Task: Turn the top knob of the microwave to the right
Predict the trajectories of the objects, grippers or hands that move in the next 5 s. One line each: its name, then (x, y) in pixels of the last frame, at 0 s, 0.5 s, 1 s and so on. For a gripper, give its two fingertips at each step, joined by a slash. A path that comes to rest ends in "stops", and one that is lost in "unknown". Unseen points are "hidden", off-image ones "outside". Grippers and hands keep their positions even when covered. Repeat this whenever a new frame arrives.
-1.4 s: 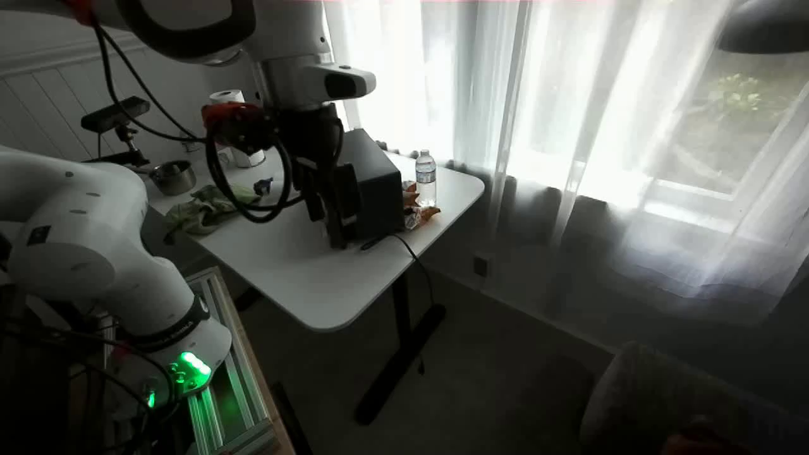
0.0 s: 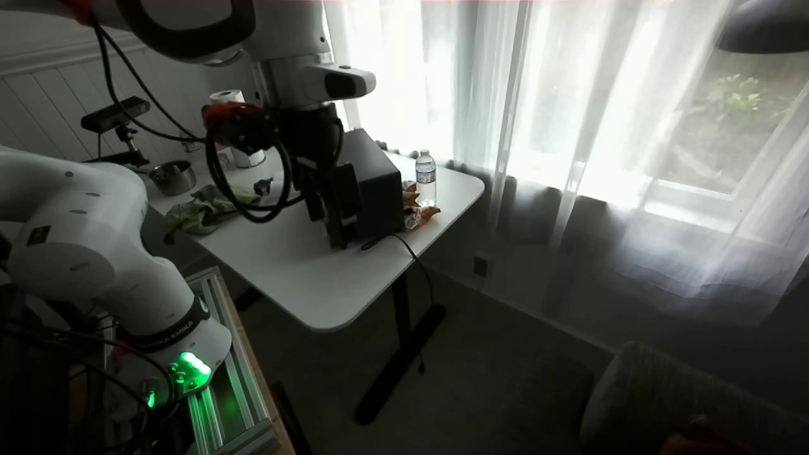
gripper: (349, 238)/(321, 220) (348, 235)/(319, 219) (305, 220)/(278, 207) (252, 220)/(230, 204) (241, 187)/(227, 171) (255, 183)/(250, 167) (259, 198)/(256, 182) (263, 198)/(260, 182) (287, 201)/(284, 183) (302, 210)/(300, 192) (313, 218)/(311, 198)

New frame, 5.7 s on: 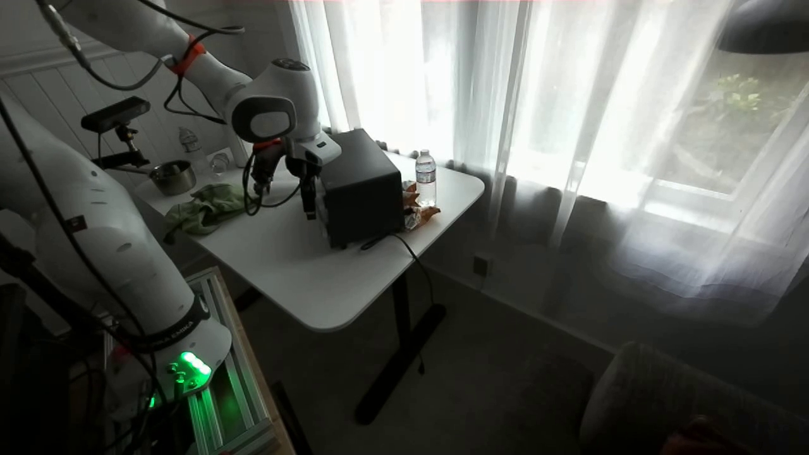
gripper: (312, 218)/(311, 197) (319, 215)/(317, 193) (320, 219)/(319, 197) (322, 217)/(319, 196) (324, 215)/(320, 196) (324, 218)/(320, 198) (323, 221)/(320, 202) (323, 227)/(320, 208) (324, 229)/(321, 210) (327, 227)/(323, 210) (326, 210)/(323, 195)

